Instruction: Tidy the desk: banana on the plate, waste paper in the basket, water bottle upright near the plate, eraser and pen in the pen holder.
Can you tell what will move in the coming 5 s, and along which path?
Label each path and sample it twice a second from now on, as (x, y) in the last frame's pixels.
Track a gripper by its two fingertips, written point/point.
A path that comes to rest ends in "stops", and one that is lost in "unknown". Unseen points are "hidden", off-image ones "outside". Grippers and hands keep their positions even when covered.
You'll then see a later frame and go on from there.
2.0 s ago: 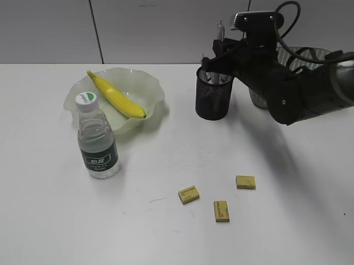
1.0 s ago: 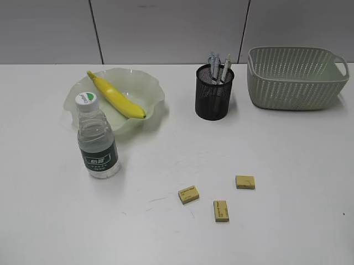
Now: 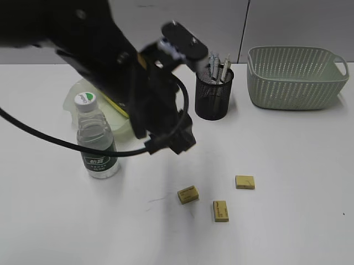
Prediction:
robot's left gripper: (173, 126)/(187, 144) (178, 174)/(191, 196) (185, 185)/(191, 200) (222, 79)/(229, 86) (214, 46)/(222, 50) (207, 53)/(226, 61) (169, 36)/(183, 42) outside outside stops

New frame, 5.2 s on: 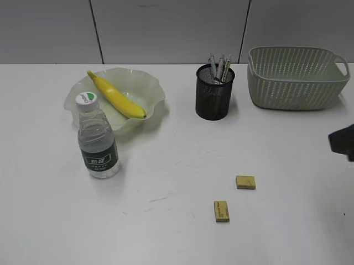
yellow eraser: (245, 182) (245, 182) (245, 182) (237, 145) (224, 70) (217, 62) hidden hidden hidden hidden hidden
robot's left gripper: outside outside outside outside outside outside outside outside outside (73, 63)/(84, 68) (226, 196)/(242, 223)
robot's right gripper: (337, 141)/(352, 137) (255, 162)/(279, 158) (233, 179)/(260, 176) (235, 180)/(250, 178) (217, 50)/(232, 47) (207, 59)/(224, 55) (234, 35)/(261, 27) outside outside stops

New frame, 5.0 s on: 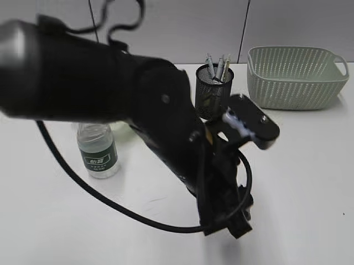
robot's left gripper: (225, 191)/(241, 216) (222, 197)/(240, 223) (217, 208)/(228, 223) (229, 101)/(242, 111) (218, 32)/(232, 37) (211, 51)/(230, 57) (209, 35)/(225, 40) (157, 19)/(171, 23) outside outside outside

